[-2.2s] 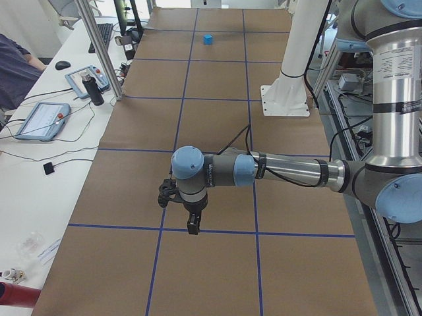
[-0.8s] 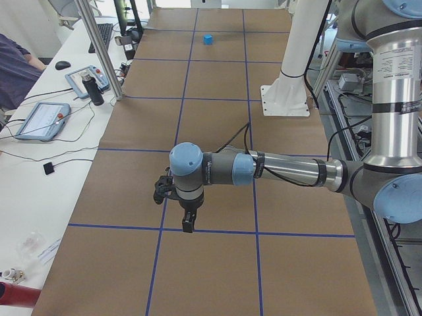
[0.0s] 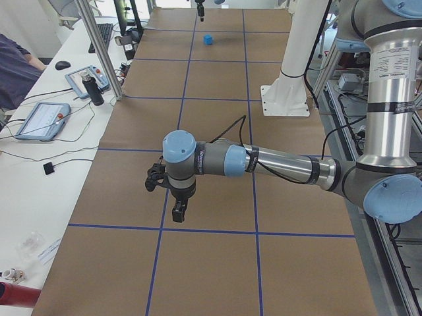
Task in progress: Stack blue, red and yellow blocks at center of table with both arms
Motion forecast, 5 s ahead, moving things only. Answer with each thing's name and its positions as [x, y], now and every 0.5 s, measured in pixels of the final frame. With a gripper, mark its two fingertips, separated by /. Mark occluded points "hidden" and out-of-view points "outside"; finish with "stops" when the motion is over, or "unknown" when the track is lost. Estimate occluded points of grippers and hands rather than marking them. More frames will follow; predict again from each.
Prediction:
blue block: [208, 39] [208, 39] [208, 39] [208, 39] [208, 39] [208, 39] [205, 38] [196, 32] [189, 45] [190, 68] [191, 92]
robot's right gripper: [202, 22]/[200, 17] [208, 32]/[203, 27] [211, 36]/[205, 32] [211, 38]/[205, 34] [209, 40]/[204, 35] [209, 40]/[204, 37] [208, 41]/[205, 39] [197, 34]/[194, 32] [184, 49]/[183, 45] [184, 81]/[184, 76] [190, 94]/[190, 89]

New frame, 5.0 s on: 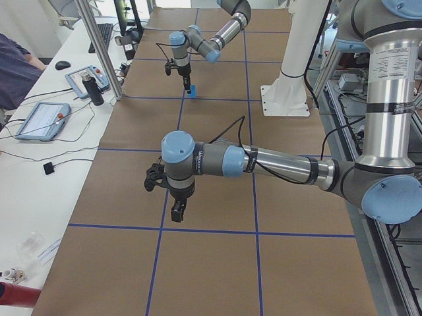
robot's left gripper: [180, 219]/[188, 196] [180, 219]/[188, 197] [180, 219]/[187, 196] [175, 199]/[181, 178] [198, 162]/[197, 144] [217, 160]/[216, 145] [217, 159]/[216, 145] [218, 159]/[217, 145] [219, 164]/[219, 150] [221, 163]/[222, 149] [222, 165]/[223, 152]
robot's right gripper: [190, 94]/[190, 89] [193, 97]/[193, 92] [193, 98]/[193, 91] [184, 89]/[185, 81] [175, 65]/[177, 58] [179, 55]/[180, 48] stops

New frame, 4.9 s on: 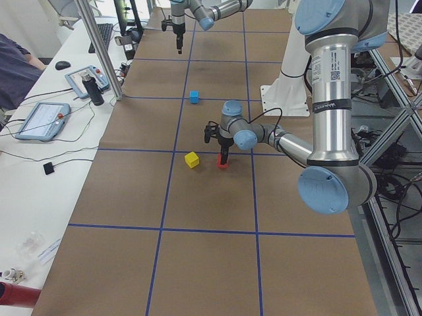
red block: [223, 161] [223, 159] [222, 155] [211, 133] [200, 110] [193, 96] [193, 93] stops
robot's left gripper: [222, 164]/[223, 151] [222, 166]/[223, 154] [223, 159]/[223, 151] [220, 137]/[220, 129] [203, 109]/[204, 103] [189, 95]/[190, 89] [188, 92]/[189, 86] [191, 93]/[192, 87] [192, 93]/[193, 88] [193, 94]/[194, 86] [193, 90]/[194, 80]

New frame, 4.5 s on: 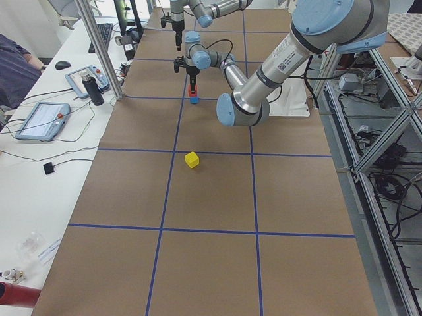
yellow block: [192, 159] [192, 159] [192, 159] [192, 159] [192, 159] [192, 159] [192, 159] [192, 159] [192, 159] [193, 157] [193, 141]
robot's left gripper: [193, 94]/[194, 87] [194, 90]/[194, 80] [184, 95]/[186, 84] [186, 134]/[185, 122] [184, 160]/[180, 147] [185, 163]/[181, 150] [188, 166]/[183, 153] [193, 167]/[188, 154] [198, 166]/[194, 154] [201, 163]/[198, 156] [202, 144]/[200, 137]

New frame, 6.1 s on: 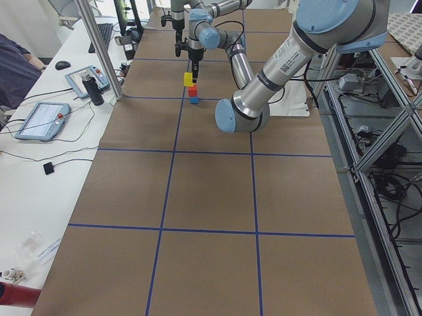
robot's left gripper: [194, 84]/[195, 78] [195, 84]/[195, 78] [195, 84]/[195, 79] [197, 85]/[197, 80] [197, 85]/[197, 80] [197, 85]/[197, 80] [197, 84]/[197, 75] [188, 87]/[191, 77] [166, 132]/[172, 118] [146, 187]/[153, 167] [153, 222]/[160, 199]
robot's right gripper: [179, 50]/[180, 44] [179, 50]/[180, 44] [179, 50]/[180, 43] [179, 50]/[180, 43] [179, 50]/[180, 43] [179, 50]/[180, 43] [178, 49]/[179, 42] [175, 38]/[176, 32] [183, 20]/[182, 14] [190, 8]/[191, 1] [193, 9]/[196, 4]

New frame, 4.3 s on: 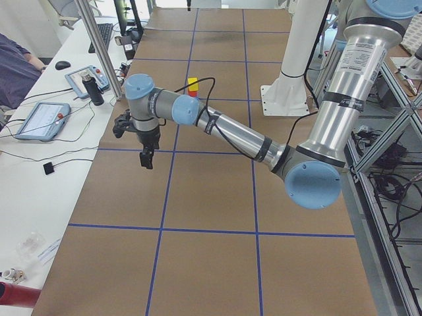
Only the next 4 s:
robot's left gripper: [150, 168]/[157, 150] [148, 213]/[156, 191] [165, 233]/[170, 210] [171, 230]/[173, 207] stops
robot's right gripper: [189, 12]/[189, 6] [191, 8]/[193, 1] [196, 10]/[199, 5] [196, 10]/[199, 5] [197, 7]/[201, 2] [200, 4]/outside stops

